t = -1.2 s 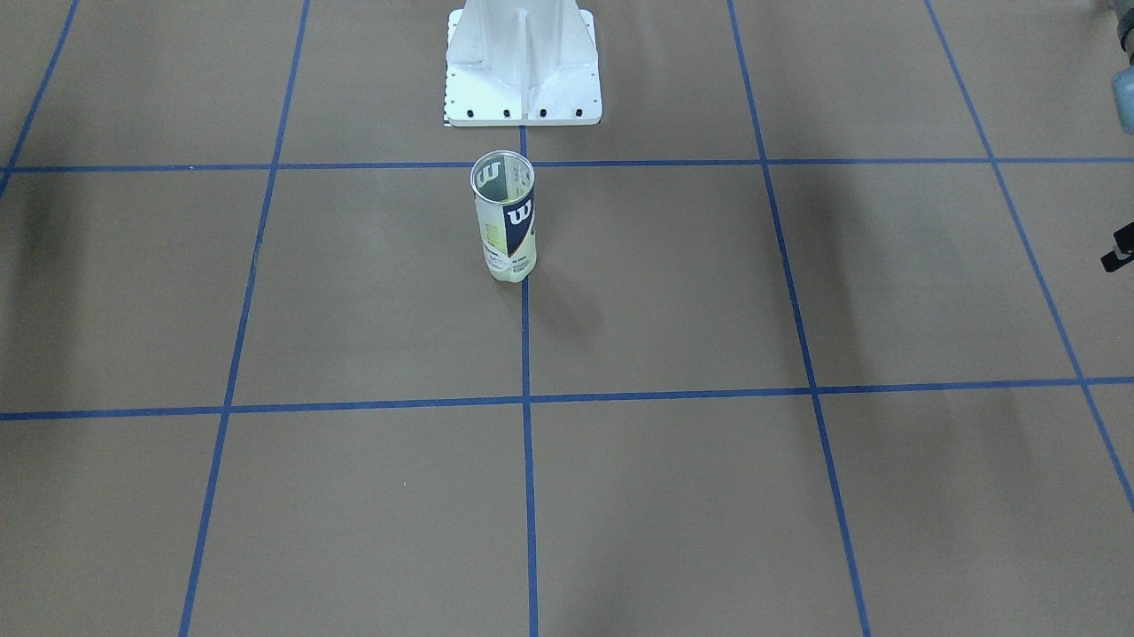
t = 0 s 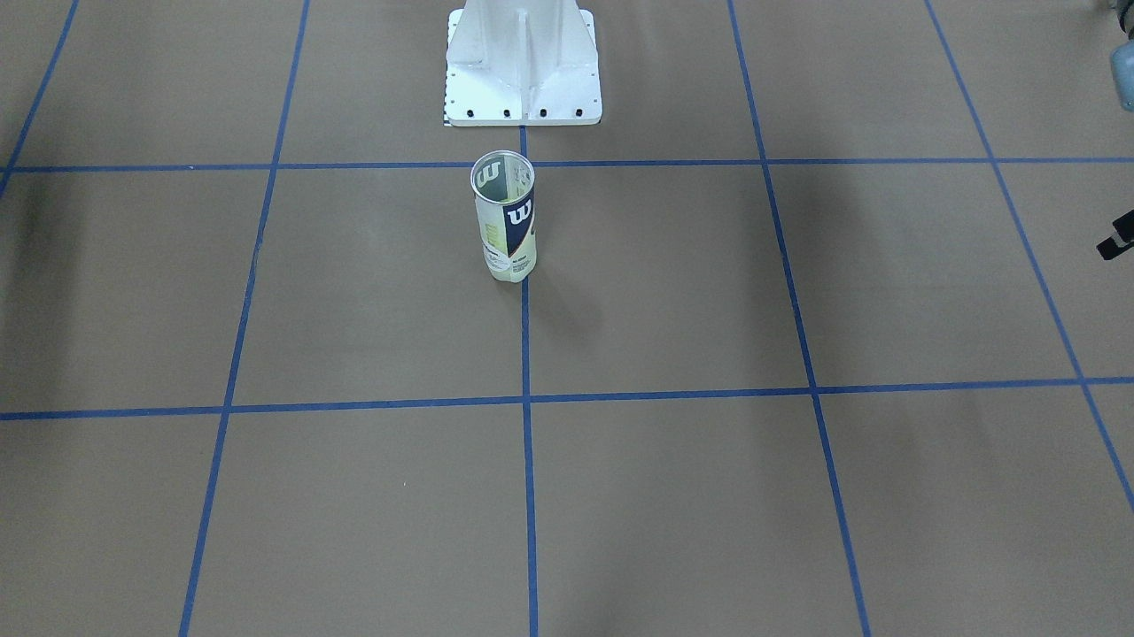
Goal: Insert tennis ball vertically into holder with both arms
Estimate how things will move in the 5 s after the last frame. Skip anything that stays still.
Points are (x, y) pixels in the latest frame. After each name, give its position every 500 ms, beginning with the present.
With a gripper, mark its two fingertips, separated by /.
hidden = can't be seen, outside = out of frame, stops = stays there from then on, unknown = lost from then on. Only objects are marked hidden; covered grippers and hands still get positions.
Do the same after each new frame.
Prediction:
robot's left gripper: outside/(1099, 256) outside/(1096, 253) outside/(1102, 250) outside/(1115, 240) stops

